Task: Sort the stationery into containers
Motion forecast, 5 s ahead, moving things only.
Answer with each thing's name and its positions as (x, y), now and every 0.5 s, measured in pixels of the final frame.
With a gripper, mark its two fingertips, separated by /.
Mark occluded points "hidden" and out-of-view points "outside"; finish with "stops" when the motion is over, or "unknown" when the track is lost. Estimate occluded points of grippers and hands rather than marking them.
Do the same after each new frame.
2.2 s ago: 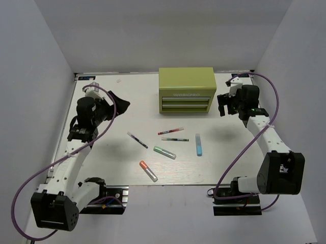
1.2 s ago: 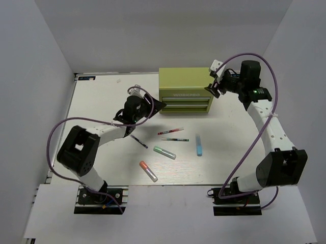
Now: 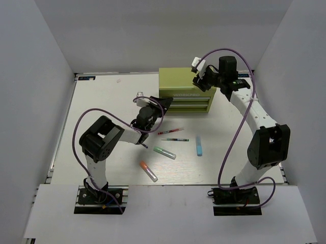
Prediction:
robot's left gripper: (169, 102)/(172, 98) (169, 101)/(172, 97) (171, 101)/(174, 97) (173, 98)/(175, 94) (175, 97)/(175, 95) (175, 97)/(175, 96) (175, 98)/(175, 97) (175, 100)/(176, 99) (175, 108)/(175, 107) (171, 120)/(173, 116) (173, 122)/(177, 117)
robot's right gripper: (193, 83)/(197, 76) (192, 84)/(196, 76) (192, 84)/(196, 77) (193, 85)/(196, 78) (194, 88)/(196, 82) (191, 89)/(196, 77) (191, 92)/(195, 77) (191, 92)/(194, 79) (191, 92)/(194, 79) (190, 93)/(194, 78) (192, 100)/(196, 84)

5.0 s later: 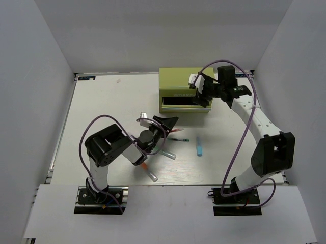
blue highlighter: (199, 145) (199, 145) (199, 145) (199, 145) (199, 145) (200, 143) (191, 129) (186, 99) hidden hidden hidden
orange highlighter: (149, 171) (149, 171) (149, 171) (149, 171) (149, 171) (149, 171) (149, 171) (149, 171) (149, 171) (149, 172) (153, 161)
robot's left gripper: (173, 122)/(177, 117) (161, 118)/(162, 117) (138, 133)/(151, 125) (137, 136)/(152, 128) (135, 144)/(150, 137) (132, 155)/(148, 149) (132, 166)/(148, 160) (134, 165)/(150, 161) (135, 165)/(151, 162) (136, 171)/(151, 166) (145, 169)/(150, 167)
robot's right gripper: (192, 100)/(196, 84) (200, 128)/(199, 124) (209, 154)/(203, 142) (207, 151)/(200, 140) (203, 151)/(194, 142) (201, 149)/(198, 146) (188, 135)/(185, 131) (184, 100)/(184, 95) (184, 103)/(186, 94) (184, 97)/(187, 88) (185, 104)/(193, 90)

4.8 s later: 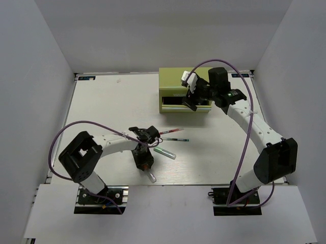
orange highlighter: (149, 172) (160, 145) (173, 107) (182, 94) (182, 94) hidden (175, 104) stops
green highlighter: (165, 152) (165, 152) (165, 152) (165, 152) (165, 152) (165, 152) (165, 152) (165, 152) (165, 152) (165, 151) (169, 142)
robot's left gripper: (143, 169)/(149, 167) (152, 155)/(156, 154) (171, 99)/(176, 98) (177, 90)/(181, 88) (178, 91)/(181, 89) (173, 95)/(184, 90) (165, 91)/(178, 85) (135, 115)/(146, 109) (121, 148)/(132, 138) (119, 155)/(130, 144) (122, 157)/(133, 148)
robot's right gripper: (182, 103)/(189, 87) (198, 100)/(200, 98) (206, 98)/(206, 98) (210, 100)/(210, 100) (213, 99)/(214, 99) (208, 102)/(212, 99) (197, 120)/(200, 113) (180, 139)/(179, 131) (163, 156)/(163, 146) (161, 154)/(163, 146) (165, 148)/(166, 144)

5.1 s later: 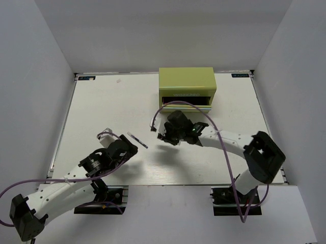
green highlighter: (170, 139) hidden hidden (186, 104) hidden hidden hidden hidden hidden hidden hidden
robot's left gripper: (124, 156)/(136, 147) (131, 153)/(144, 147) (131, 152)/(144, 146) (131, 152)/(145, 146) (132, 151)/(145, 146) (132, 151)/(146, 146) (136, 148)/(150, 143) (157, 135)/(159, 134) (169, 121)/(176, 116) (176, 109)/(180, 105) (175, 109)/(178, 105)
robot's right gripper: (165, 139)/(166, 135) (177, 102)/(179, 98) (185, 98)/(186, 94) (184, 99)/(186, 93) (180, 114)/(180, 114) (183, 114)/(183, 114) (186, 102)/(186, 102) (186, 103)/(186, 103) (184, 86)/(192, 73) (187, 83)/(194, 72) (188, 81)/(195, 71)

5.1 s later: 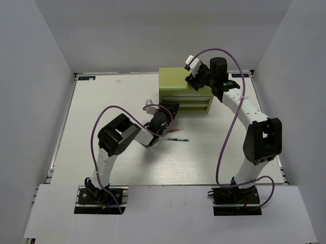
robot's left gripper: (175, 108)/(178, 104) (176, 107)/(177, 105) (175, 106)/(177, 103) (175, 105)/(176, 102) (176, 105)/(176, 103) (175, 109)/(176, 107) (176, 113)/(176, 111) (173, 114)/(177, 107) (171, 117)/(175, 112) (141, 145)/(150, 137) (131, 151)/(142, 142)
robot's right gripper: (188, 81)/(195, 72) (189, 82)/(195, 72) (189, 82)/(195, 72) (189, 82)/(195, 72) (189, 82)/(195, 72) (189, 82)/(195, 72) (189, 82)/(195, 72) (190, 85)/(197, 72) (194, 112)/(196, 103) (184, 148)/(183, 139) (179, 144)/(180, 136)

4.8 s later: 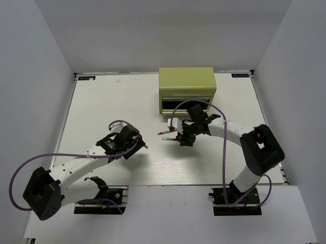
green pen: (175, 139) (175, 139) (178, 137) (182, 102) (183, 102) (184, 104) hidden hidden hidden hidden hidden
purple pen: (138, 140) (138, 140) (138, 140) (138, 140) (138, 140) (138, 140) (138, 140) (139, 138) (148, 119) (168, 103) hidden
robot's left gripper: (133, 151)/(143, 143) (131, 145)/(144, 136) (130, 144)/(142, 137) (131, 143)/(143, 136) (132, 144)/(144, 137) (133, 145)/(144, 139) (136, 143)/(142, 139) (139, 141)/(140, 140) (148, 119)/(150, 119) (168, 105)/(169, 106) (174, 103)/(175, 104)
robot's right gripper: (180, 145)/(181, 136) (179, 142)/(179, 138) (183, 138)/(183, 137) (186, 102)/(187, 101) (188, 102)/(188, 102) (189, 106)/(189, 104) (188, 108)/(189, 102) (186, 109)/(188, 101) (189, 111)/(191, 105) (197, 108)/(197, 108) (201, 109)/(201, 109)

